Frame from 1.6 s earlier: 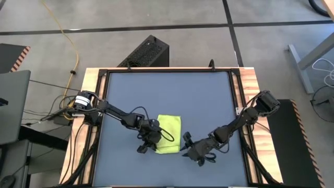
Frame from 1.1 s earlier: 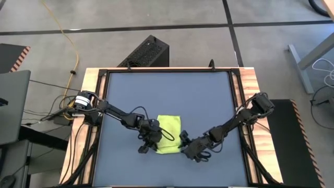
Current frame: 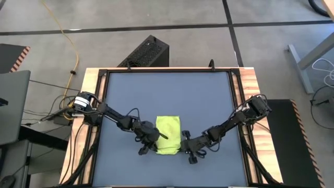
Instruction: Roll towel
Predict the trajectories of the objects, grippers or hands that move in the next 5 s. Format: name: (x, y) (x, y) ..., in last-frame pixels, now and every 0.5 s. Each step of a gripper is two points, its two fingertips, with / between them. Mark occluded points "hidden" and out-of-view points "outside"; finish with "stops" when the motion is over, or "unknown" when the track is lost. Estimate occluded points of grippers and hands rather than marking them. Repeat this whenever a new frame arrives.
robot's left gripper: (158, 152)/(158, 152) (157, 150)/(157, 150) (155, 152)/(155, 152) (154, 152)/(154, 152) (155, 148)/(155, 148) (154, 147)/(154, 147) (154, 143)/(154, 144) (162, 146)/(162, 146) stops

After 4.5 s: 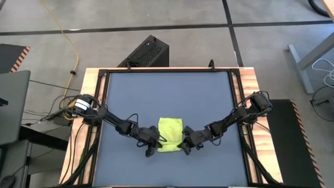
robot's left gripper: (162, 148)/(162, 148) (161, 146)/(161, 146) (160, 146)/(160, 146) (160, 146)/(160, 146) (160, 147)/(160, 147) (160, 147)/(160, 147) (160, 147)/(160, 147) (162, 140)/(162, 142) (161, 147)/(160, 151) (163, 145)/(160, 150) (164, 146)/(161, 150)
robot's right gripper: (180, 147)/(181, 146) (181, 149)/(181, 148) (187, 148)/(188, 146) (187, 149)/(187, 147) (182, 158)/(179, 153) (181, 156)/(179, 149) (183, 151)/(182, 145) (183, 147)/(182, 146) stops

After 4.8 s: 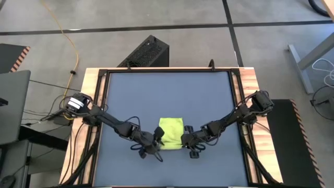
yellow-green towel: (171, 133) (171, 134) (170, 135) (169, 136) (168, 136) (167, 136) stops
robot's left gripper: (165, 145)/(161, 150) (164, 146)/(162, 149) (160, 151)/(159, 151) (157, 152)/(157, 152) (155, 152)/(154, 155) (151, 148)/(149, 151) (164, 147)/(163, 149) (165, 149)/(165, 149) (162, 146)/(162, 146) (159, 145)/(159, 145) (158, 146)/(158, 146)
robot's right gripper: (182, 147)/(181, 146) (182, 147)/(182, 146) (183, 151)/(183, 150) (180, 147)/(181, 146) (180, 147)/(180, 146) (180, 145)/(180, 145) (179, 144)/(179, 143) (179, 144)/(179, 143) (177, 143)/(178, 143) (176, 142)/(178, 141) (176, 139)/(177, 137)

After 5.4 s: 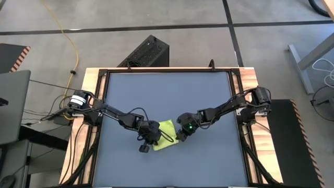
robot's right gripper: (175, 138)/(177, 137) (179, 135)/(181, 133) (177, 141)/(177, 135) (173, 145)/(172, 138) (174, 144)/(173, 138) (174, 144)/(174, 140) (175, 145)/(175, 144) (175, 145)/(175, 144) (174, 143)/(174, 142) stops

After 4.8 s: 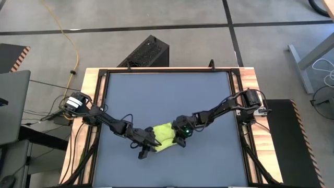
robot's left gripper: (158, 148)/(157, 152) (154, 151)/(154, 151) (153, 150)/(153, 152) (159, 139)/(158, 142) (165, 142)/(164, 149) (163, 142)/(163, 149) (160, 140)/(158, 147) (159, 142)/(159, 148) (158, 148)/(158, 148) (156, 150)/(156, 150) (155, 151)/(155, 151)
robot's right gripper: (173, 142)/(173, 141) (175, 145)/(176, 144) (176, 141)/(177, 141) (176, 141)/(177, 141) (176, 141)/(177, 140) (176, 141)/(177, 140) (176, 141)/(177, 140) (175, 141)/(176, 140) (174, 140)/(176, 139) (173, 139)/(176, 137) (171, 131)/(173, 128)

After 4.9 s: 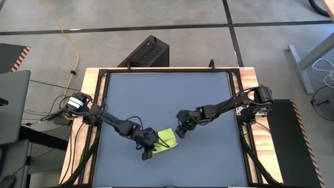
robot's left gripper: (155, 151)/(155, 151) (155, 151)/(155, 151) (155, 151)/(155, 151) (156, 149)/(156, 149) (155, 146)/(155, 146) (155, 144)/(155, 144) (155, 144)/(155, 144) (154, 142)/(155, 144) (152, 137)/(153, 140) (142, 136)/(143, 141) (157, 132)/(157, 137)
robot's right gripper: (175, 133)/(178, 130) (167, 133)/(169, 130) (169, 131)/(171, 128) (172, 127)/(172, 127) (171, 126)/(173, 120) (173, 140)/(173, 133) (170, 141)/(170, 135) (172, 139)/(172, 139) (172, 138)/(172, 138) stops

